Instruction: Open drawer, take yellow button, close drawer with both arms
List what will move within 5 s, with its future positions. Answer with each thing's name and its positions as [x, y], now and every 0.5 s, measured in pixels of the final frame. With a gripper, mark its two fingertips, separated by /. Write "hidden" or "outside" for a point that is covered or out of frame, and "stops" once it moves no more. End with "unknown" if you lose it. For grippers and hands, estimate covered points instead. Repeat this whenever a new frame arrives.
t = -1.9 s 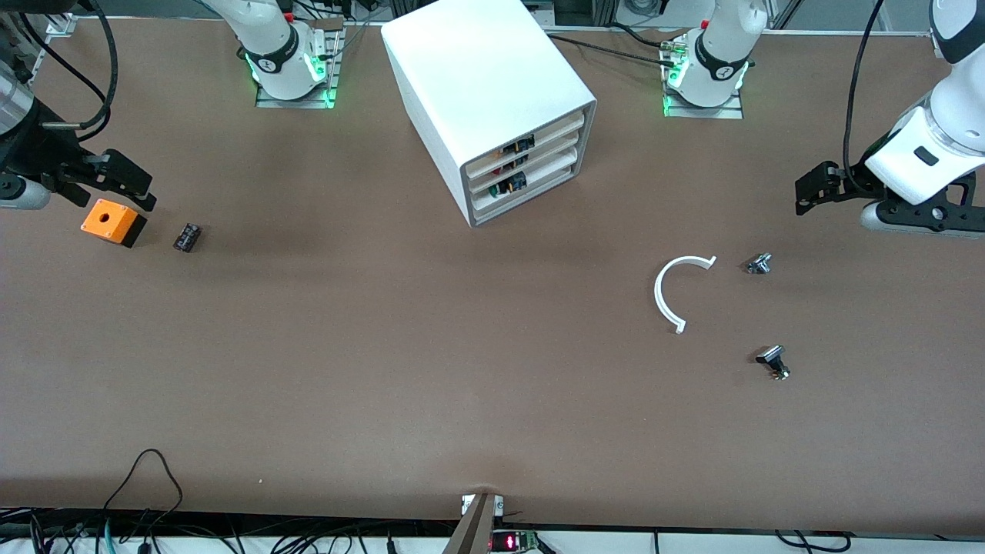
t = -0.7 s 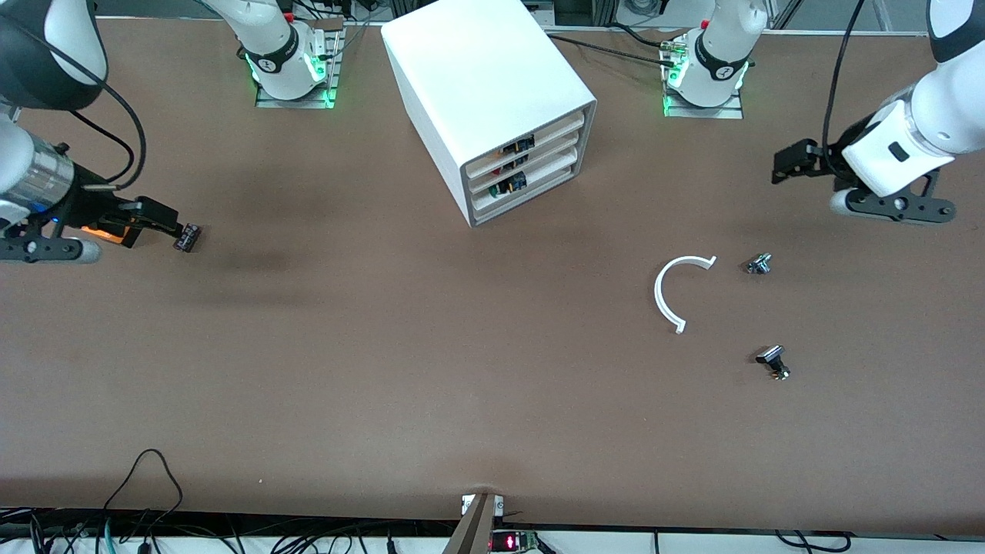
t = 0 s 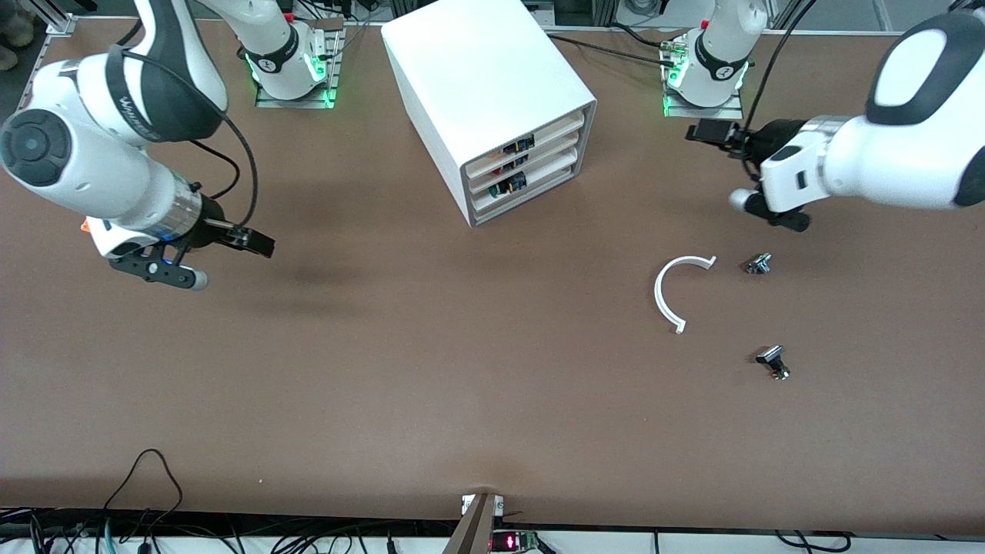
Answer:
yellow button with black body: [517, 148] [517, 148] [517, 148] [517, 148] [517, 148] [517, 148] [517, 148] [523, 153] [534, 169] [545, 188] [556, 208]
white drawer: [503, 99] [503, 99] [503, 99] [503, 99] [503, 99] [503, 99] [503, 99] [510, 111] [523, 133] [533, 152] [544, 171]
robot's left gripper: [689, 133]/[728, 150] [625, 162]/[654, 189] [587, 172]/[604, 200] [576, 156]/[586, 181] [566, 148]/[575, 175] [551, 133]/[560, 157] [537, 133]/[544, 151] [540, 138]/[542, 144] [567, 169]/[568, 174] [585, 203]/[587, 212] [595, 195]/[604, 226]
robot's right gripper: [221, 238]/[268, 252] [271, 230]/[313, 254] [292, 223]/[332, 251] [311, 222]/[349, 252] [337, 219]/[373, 251] [368, 223]/[402, 258] [385, 223]/[419, 259] [398, 224]/[430, 262] [431, 220]/[460, 260] [480, 206]/[507, 246] [524, 192]/[552, 228]

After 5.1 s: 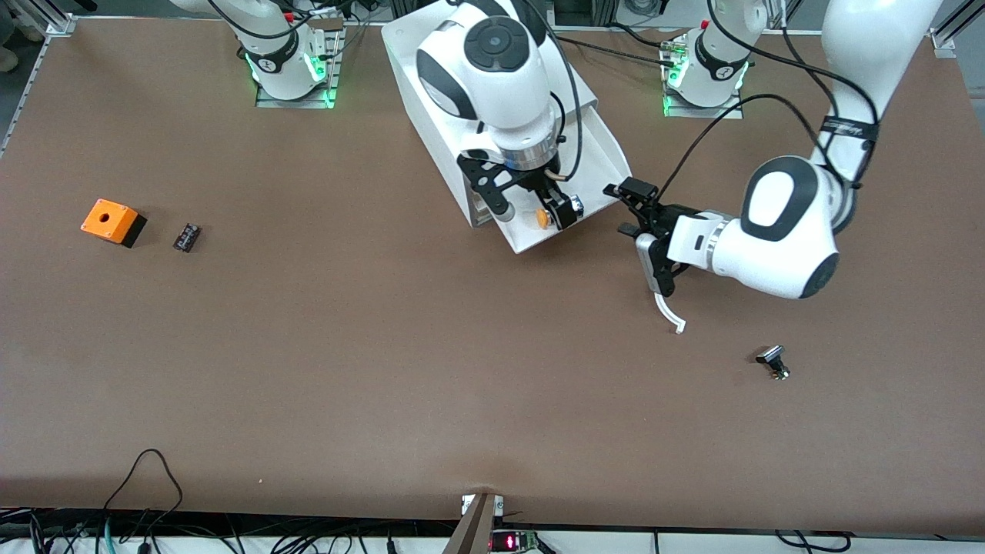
yellow button with black body: [559, 212] [559, 212] [559, 212] [556, 214] [536, 219] [461, 254] [330, 290] [267, 302] [254, 302] [246, 302] [240, 302]
white drawer: [546, 175] [546, 175] [546, 175] [546, 175] [546, 175] [546, 175] [546, 175] [546, 175] [538, 160] [526, 138] [515, 120]
robot's left gripper: [606, 191]/[618, 225] [635, 182]/[661, 211] [655, 199]/[695, 217] [660, 211]/[703, 220] [674, 224]/[722, 226] [669, 262]/[720, 254] [615, 271]/[660, 253] [573, 258]/[613, 239] [545, 232]/[585, 213] [526, 206]/[567, 189] [517, 188]/[558, 172]
robot's right gripper: [533, 190]/[561, 226] [545, 194]/[573, 227] [550, 192]/[576, 224] [558, 204]/[569, 218] [547, 206]/[560, 221] [461, 240]/[479, 253] [325, 280]/[347, 287] [255, 292]/[276, 294] [239, 288]/[258, 289] [233, 292]/[250, 291] [227, 296]/[251, 295]

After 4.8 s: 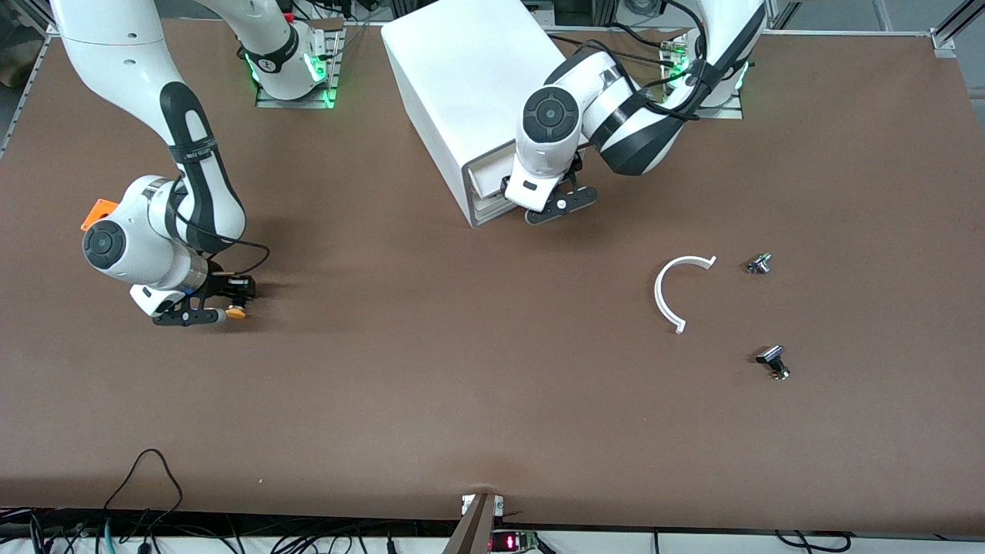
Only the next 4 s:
white drawer: [517, 123] [512, 114] [507, 104] stops
robot's left gripper: [519, 193]/[560, 177] [515, 184]/[555, 168] [510, 177]/[551, 161] [509, 173]/[549, 157] [545, 203]/[591, 186] [625, 226]/[681, 220] [739, 224]/[801, 230] [797, 203]/[861, 210] [801, 211]/[863, 216]
robot's right gripper: [231, 293]/[249, 293] [212, 305]/[252, 303] [190, 301]/[233, 299] [142, 280]/[196, 278] [105, 241]/[165, 242] [91, 196]/[154, 200] [85, 186]/[151, 189] stops

